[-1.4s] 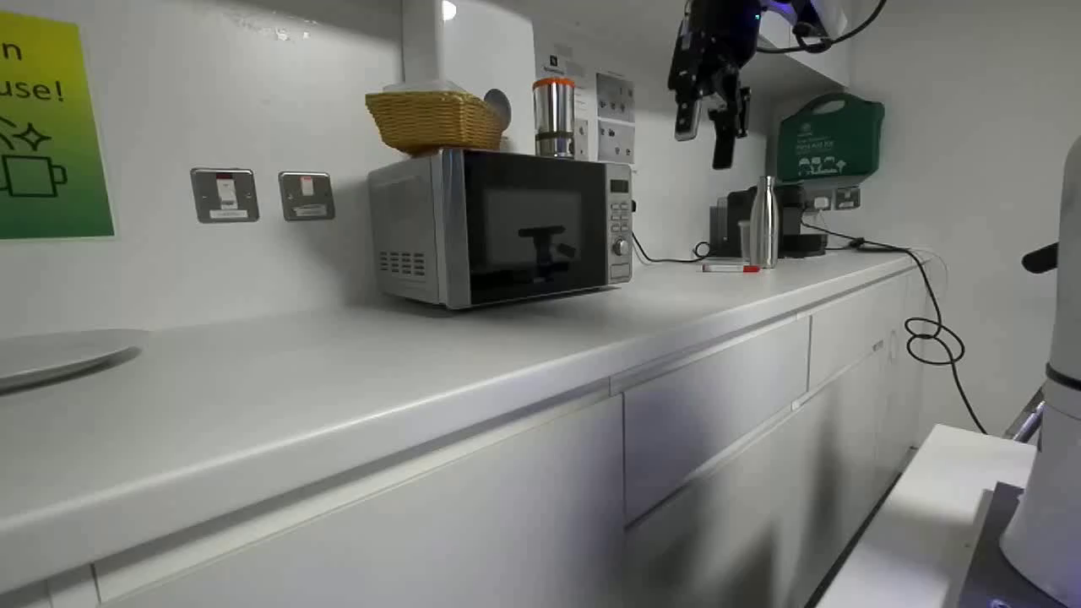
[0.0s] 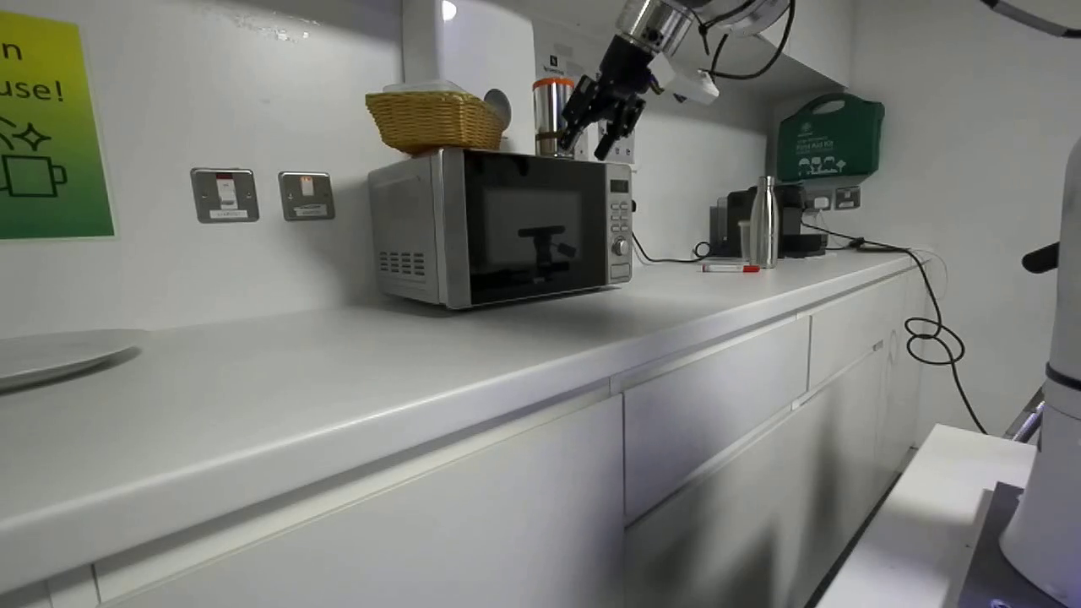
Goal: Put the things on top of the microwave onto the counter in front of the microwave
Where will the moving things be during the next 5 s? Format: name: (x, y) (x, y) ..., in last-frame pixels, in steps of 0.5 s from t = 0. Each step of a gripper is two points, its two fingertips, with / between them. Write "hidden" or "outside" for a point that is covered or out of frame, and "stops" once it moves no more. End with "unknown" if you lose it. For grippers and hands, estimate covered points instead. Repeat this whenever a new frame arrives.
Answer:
silver can with orange lid: (554, 118) (554, 118) (554, 118) (553, 118) (552, 118) (550, 118) (544, 118) (540, 118) (548, 117) (574, 114) (612, 128)
gripper: (598, 158)/(565, 153) (592, 142)/(560, 144) (590, 139)/(555, 139) (576, 143)/(541, 142) (570, 143)/(536, 142) (575, 146)/(542, 149) (561, 143)/(528, 146) (554, 143)/(527, 145) (564, 142)/(536, 144) (592, 136)/(563, 138) (634, 150)/(604, 152)

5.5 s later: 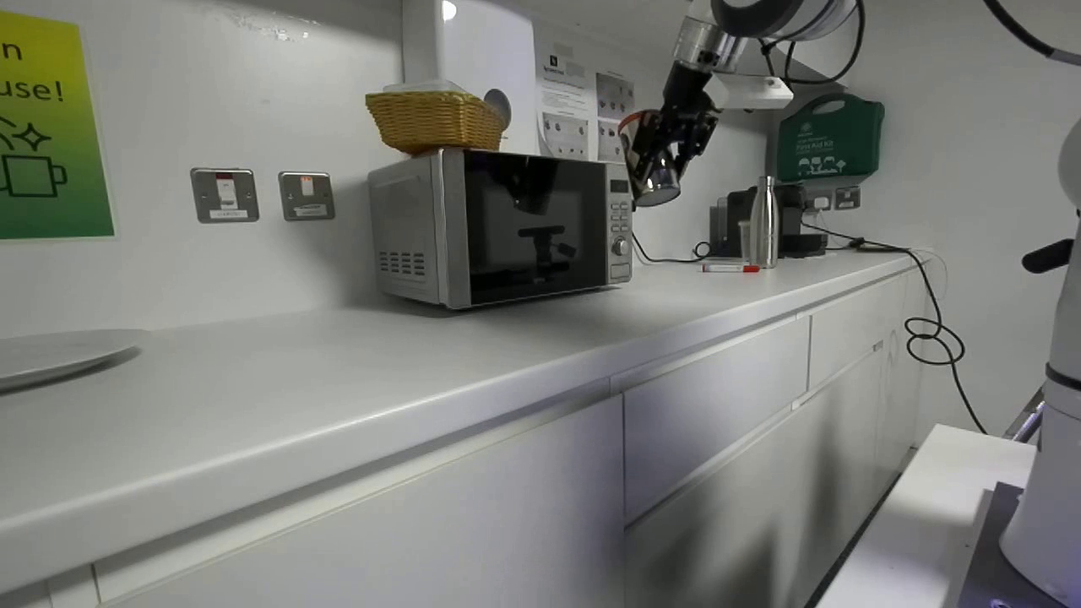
silver can with orange lid: (649, 159) (661, 179) (677, 174) (700, 199) (706, 211) (703, 211) (694, 219) (678, 233) (671, 244) (670, 252) (669, 260)
gripper: (670, 178)/(639, 181) (680, 200)/(648, 203) (697, 195)/(665, 199) (733, 227)/(699, 234) (732, 228)/(699, 235) (727, 229)/(694, 235) (727, 232)/(694, 239) (710, 253)/(679, 260) (678, 253)/(645, 260) (692, 266)/(657, 275) (688, 276)/(652, 286)

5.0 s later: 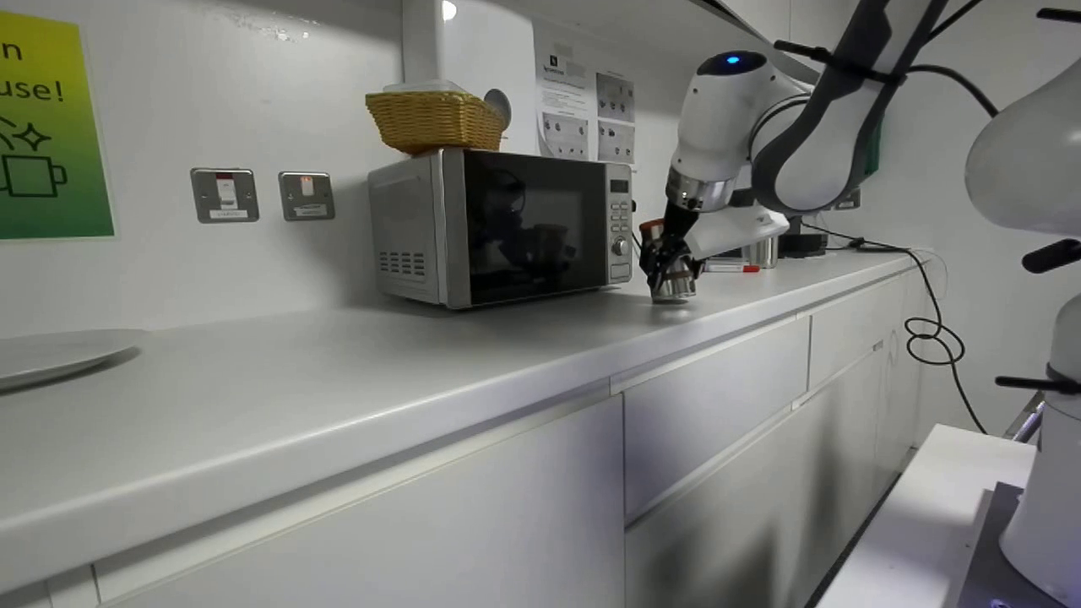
gripper: (688, 276)/(652, 286) (688, 278)/(652, 289) (700, 303)/(657, 319) (693, 311)/(652, 325) (722, 278)/(681, 292) (734, 227)/(693, 239) (697, 196)/(658, 203) (683, 196)/(633, 202) (680, 197)/(628, 204) (670, 194)/(620, 201) (607, 170)/(556, 177)

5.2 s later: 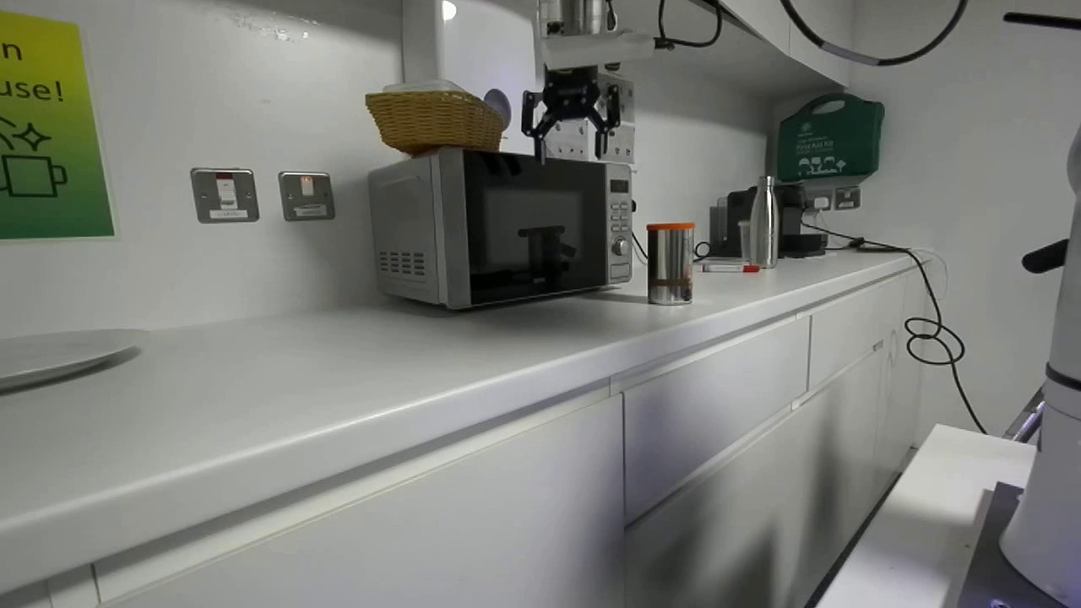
gripper: (597, 158)/(545, 164) (575, 129)/(522, 133) (557, 111)/(505, 114) (547, 90)/(495, 91) (529, 94)/(477, 94) (511, 107)/(459, 109) (495, 120)/(469, 121) (493, 119)/(471, 120) (506, 113)/(457, 116) (506, 107)/(463, 110) (491, 115)/(478, 116)

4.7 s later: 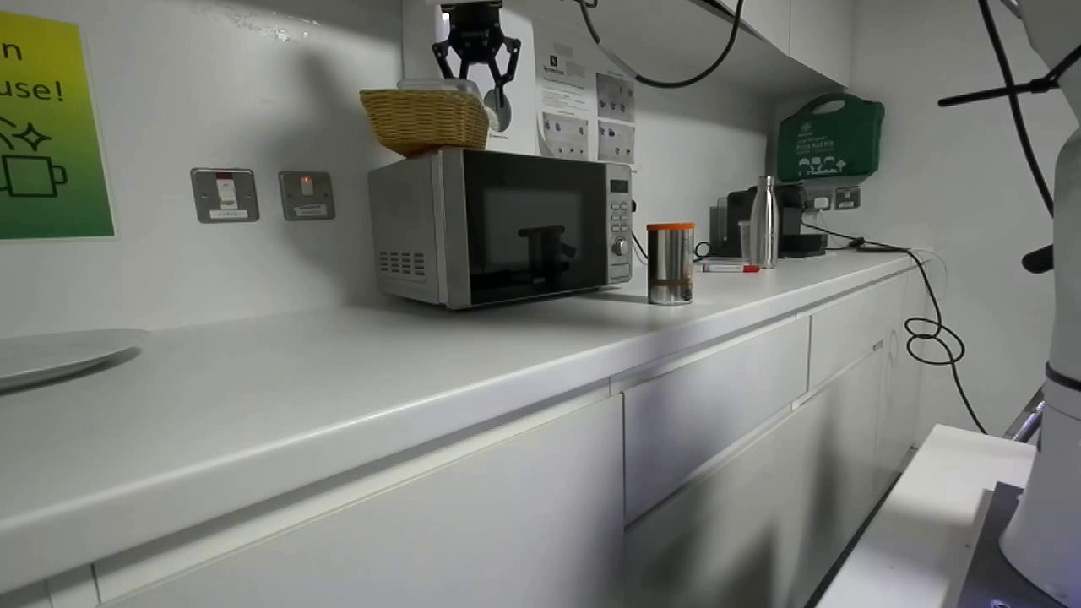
wicker basket: (426, 120) (427, 120) (427, 120) (427, 120) (427, 120) (427, 120) (428, 120) (430, 120) (437, 122) (450, 122) (448, 122)
clear plastic container: (437, 101) (439, 101) (441, 101) (441, 101) (441, 101) (441, 101) (442, 101) (445, 101) (450, 101) (463, 104) (461, 100)
gripper: (499, 111)/(470, 113) (487, 114)/(482, 114) (489, 115)/(481, 115) (506, 115)/(469, 119) (512, 106)/(461, 111) (506, 107)/(467, 110) (492, 112)/(483, 113) (487, 108)/(485, 108) (490, 105)/(488, 106) (502, 105)/(500, 105) (503, 117)/(500, 117)

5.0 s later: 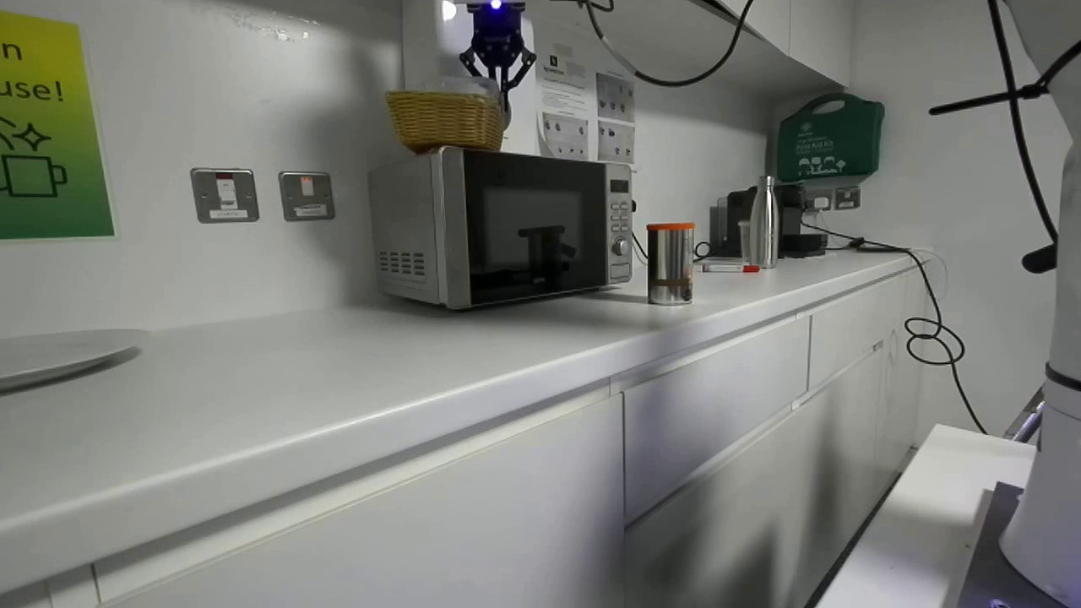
clear plastic container: (461, 100) (466, 94) (468, 93) (471, 84) (473, 77) (474, 87) (475, 96) (475, 103) (475, 103) (476, 93) (476, 84)
gripper: (503, 117)/(500, 117) (506, 118)/(503, 118) (505, 112)/(503, 112) (505, 96)/(502, 95) (509, 98)/(507, 98) (515, 111)/(508, 111) (515, 113)/(508, 113) (514, 113)/(509, 113) (512, 110)/(510, 110) (510, 99)/(508, 99) (509, 87)/(507, 87)

